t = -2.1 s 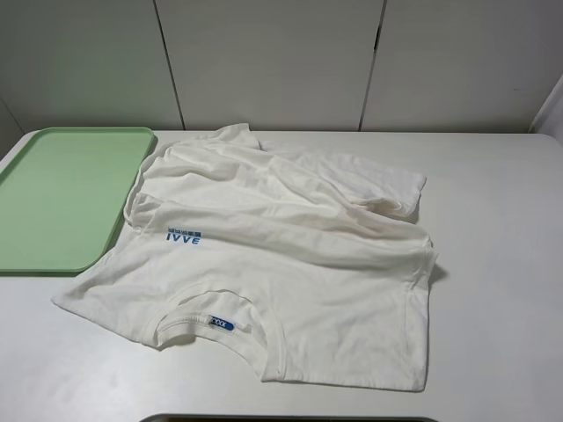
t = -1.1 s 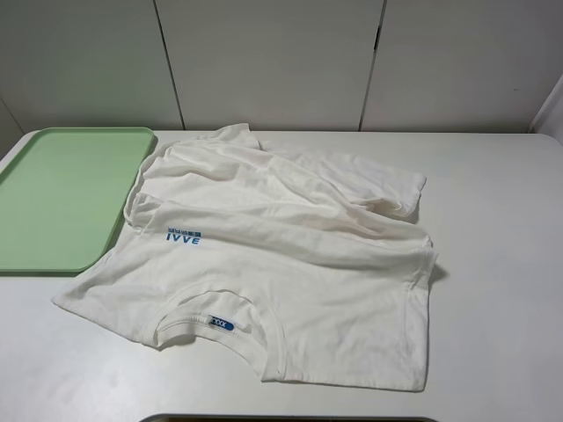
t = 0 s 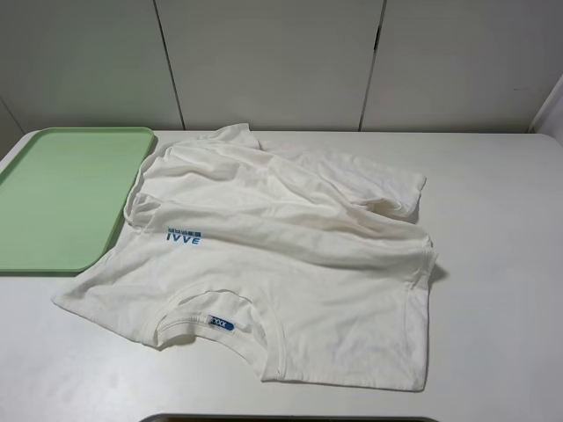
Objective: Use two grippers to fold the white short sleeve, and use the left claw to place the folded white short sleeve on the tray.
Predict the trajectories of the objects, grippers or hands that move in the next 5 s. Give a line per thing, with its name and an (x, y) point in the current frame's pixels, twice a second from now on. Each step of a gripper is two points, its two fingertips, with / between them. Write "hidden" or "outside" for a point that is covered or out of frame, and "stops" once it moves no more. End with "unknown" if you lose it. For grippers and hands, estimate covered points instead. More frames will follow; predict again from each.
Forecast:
left gripper: outside (29, 143)/(33, 135) (72, 178)/(66, 135) (116, 217)/(117, 153) (134, 229)/(149, 173) (146, 226)/(161, 177) (158, 232)/(173, 186) (164, 237)/(178, 192) (165, 237)/(179, 193) (167, 241)/(180, 197) (168, 241)/(179, 207)
right gripper: outside (458, 141)/(453, 126) (405, 169)/(409, 144) (366, 210)/(377, 170) (364, 238)/(376, 190) (362, 256)/(372, 207) (361, 261)/(371, 212) (368, 264)/(376, 214) (372, 282)/(379, 232) (369, 298)/(377, 247) (368, 292)/(374, 254)

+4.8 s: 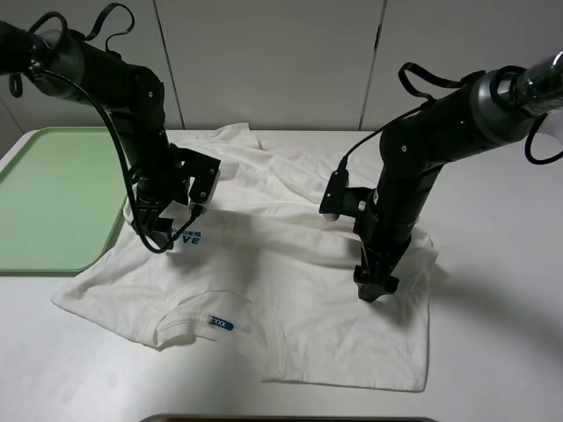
white short-sleeve shirt: (267, 257) (267, 257) (266, 255) (266, 248) (272, 227) (285, 161) (278, 130) (271, 101) (277, 90) (288, 90) (295, 107)
left gripper: (168, 247)/(182, 203) (167, 235)/(175, 212) (165, 229)/(170, 218) (160, 212)/(163, 208) (147, 174)/(150, 170) (120, 105)/(122, 99) outside outside outside outside outside
right gripper: (368, 299)/(376, 248) (368, 284)/(372, 260) (367, 275)/(370, 264) (369, 261)/(371, 255) (384, 215)/(387, 208) (407, 154)/(407, 146) outside outside outside outside outside

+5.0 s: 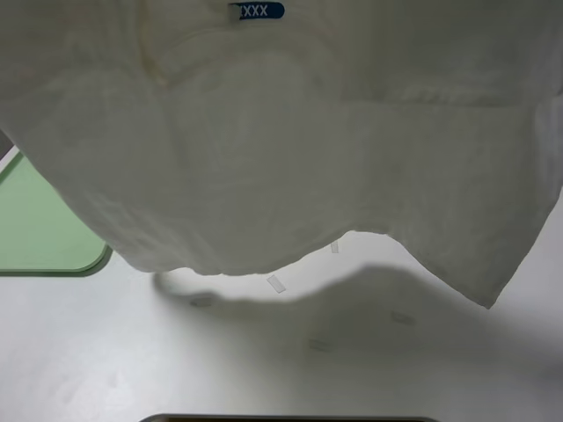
white short-sleeve shirt: (295, 110) (295, 135) (290, 154) (272, 176) (299, 171) (334, 175) (339, 193) (345, 211) (350, 226) (355, 234) (353, 239)
left gripper: outside outside outside outside (137, 46)/(140, 41) (202, 82)/(206, 77) (206, 121)/(210, 116) (205, 159)/(209, 155) (203, 188)/(209, 184) (209, 199)/(214, 194) (212, 208)/(215, 189)
right gripper: outside outside outside (521, 40)/(515, 31) (462, 46)/(458, 39) (449, 69)/(446, 63) (452, 111)/(449, 104) (455, 155)/(451, 148) (464, 189)/(457, 182) (476, 199)/(469, 193) (481, 211)/(475, 191)

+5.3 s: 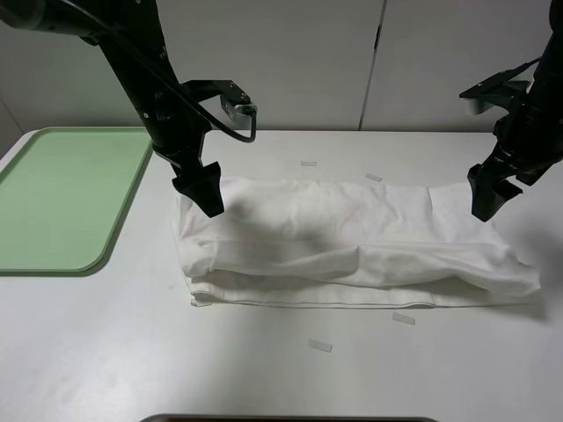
left gripper: (216, 215)/(215, 178) (215, 210)/(215, 172) (194, 139)/(193, 95) (107, 125)/(111, 99) (48, 115)/(55, 102) outside outside outside outside outside outside
right gripper: (480, 220)/(476, 182) (479, 218)/(476, 180) (473, 172)/(481, 141) (474, 160)/(473, 140) (473, 151)/(466, 138) (467, 149)/(460, 136) (465, 148)/(457, 134) (460, 140)/(459, 131) (458, 131)/(498, 123) (460, 158)/(529, 145) (459, 197)/(522, 185)

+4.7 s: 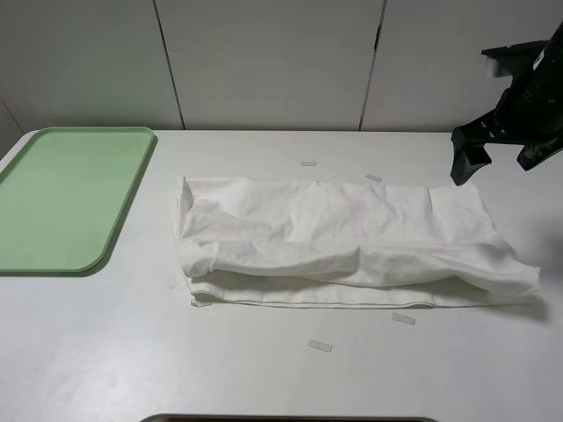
white short-sleeve shirt: (348, 244) (348, 244) (348, 244) (350, 243) (353, 243) (367, 239) (403, 220) (424, 208) (416, 221) (389, 229) (381, 229)
right gripper: (457, 183)/(523, 168) (461, 208)/(522, 198) (464, 233)/(520, 229) (468, 243)/(511, 239) (472, 242)/(494, 238) (490, 232)/(497, 229) (533, 188)/(537, 186) (551, 159)/(556, 158) (504, 179)/(510, 177) (448, 196)/(455, 194) (411, 209)/(463, 181)

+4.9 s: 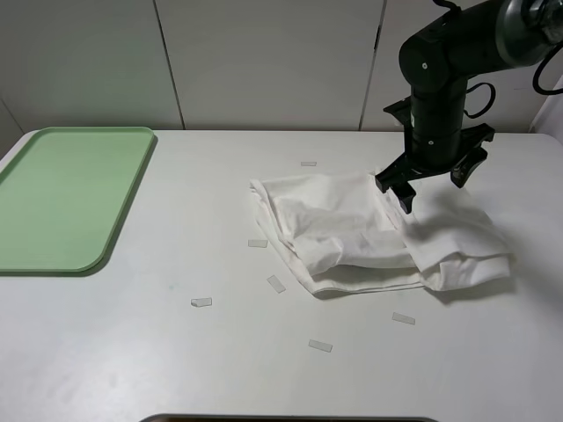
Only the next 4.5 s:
right gripper: (408, 213)/(458, 186) (418, 195)/(479, 164) (441, 145)/(520, 117) outside outside outside outside outside outside outside

